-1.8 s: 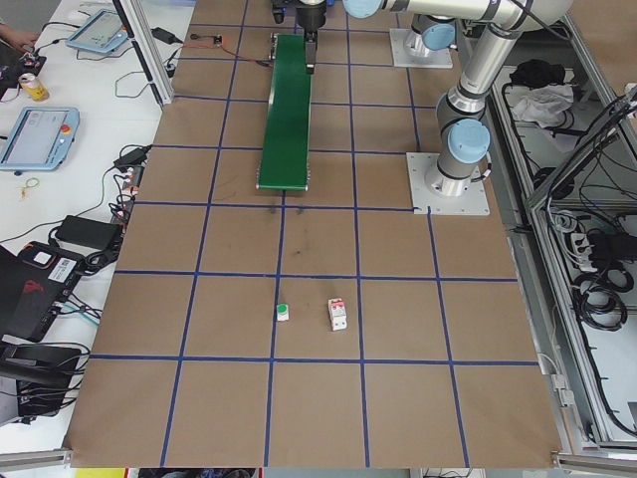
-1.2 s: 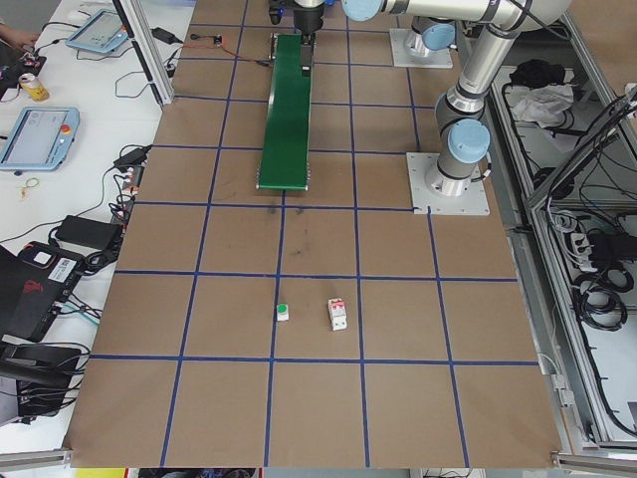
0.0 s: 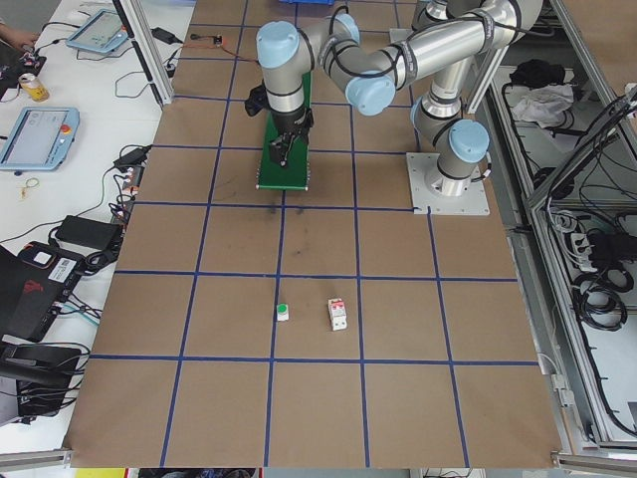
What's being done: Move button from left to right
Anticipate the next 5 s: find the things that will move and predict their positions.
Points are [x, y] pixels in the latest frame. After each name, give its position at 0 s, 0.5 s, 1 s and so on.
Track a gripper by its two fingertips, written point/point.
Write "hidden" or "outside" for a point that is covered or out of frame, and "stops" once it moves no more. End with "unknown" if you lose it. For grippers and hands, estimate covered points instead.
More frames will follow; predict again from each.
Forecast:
robot's left gripper: [285, 170]/[304, 147] [273, 232]/[302, 214] [259, 271]/[292, 264] [256, 283]/[288, 280] [270, 302]/[301, 300] [271, 305]/[302, 303] [268, 307]/[300, 305] [264, 311]/[296, 309] [266, 312]/[295, 310] [269, 312]/[293, 310] [279, 313]/[285, 312]

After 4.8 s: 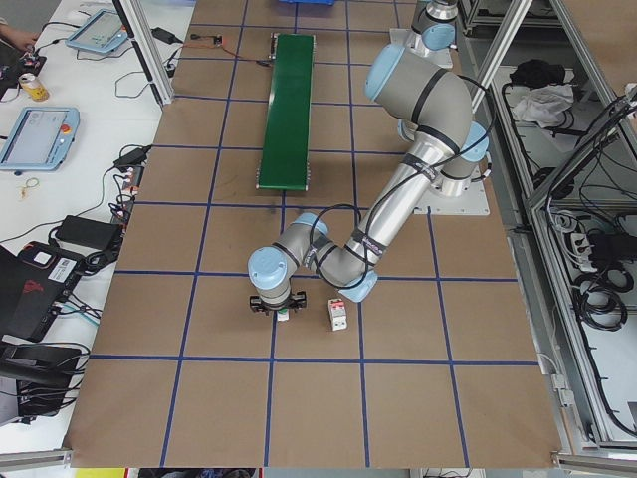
green push button with white base: [283, 312] [282, 310] [277, 294] [263, 244] [272, 210] [280, 176] [287, 147] [293, 144] stops
robot's left gripper: [272, 313]/[291, 311] [282, 312]/[282, 312] [275, 300]/[275, 300] [261, 233]/[261, 233] [282, 172]/[282, 172] [290, 155]/[290, 155] [284, 146]/[284, 146] [291, 144]/[291, 144] [293, 143]/[293, 143] [295, 150]/[295, 150] [291, 146]/[291, 146]

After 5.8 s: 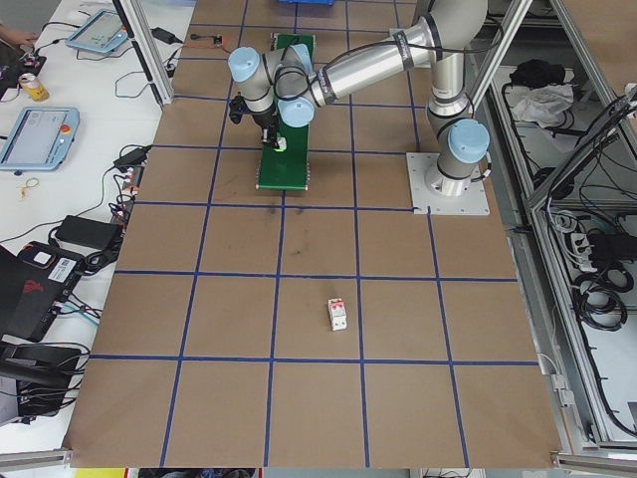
green push button with white base: [280, 143] [279, 145] [279, 146] [279, 143] [280, 132] [280, 121] [282, 110] [283, 98] [284, 89] [285, 79] [286, 70]
robot's left gripper: [277, 144]/[277, 144] [274, 149]/[274, 149] [273, 155]/[276, 142] [271, 154]/[276, 133] [271, 148]/[275, 127] [269, 133]/[273, 113] [267, 112]/[270, 92] [276, 80]/[281, 59] [281, 69]/[285, 48] stops
robot's right gripper: outside outside outside outside outside outside outside [305, 2]/outside [297, 17]/[295, 4] [290, 37]/[288, 24] [288, 40]/[287, 27]

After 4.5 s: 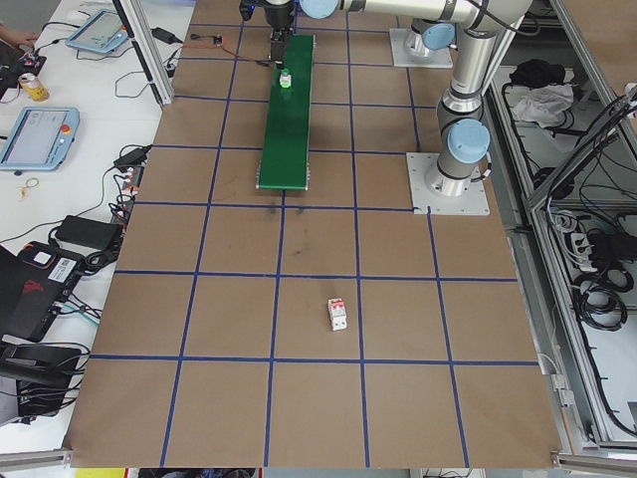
green push button with white base: [285, 79] [286, 70] [287, 62] hidden hidden hidden hidden hidden hidden hidden hidden
robot's left gripper: [281, 68]/[286, 47] [281, 70]/[286, 49] [279, 77]/[283, 56] [280, 74]/[285, 53] [286, 77]/[290, 57] stops
robot's right gripper: [290, 37]/[288, 24] [288, 40]/[287, 27] [282, 42]/[284, 32] [284, 51]/[286, 43] [290, 50]/[290, 50] [285, 35]/[285, 35] outside outside outside outside outside

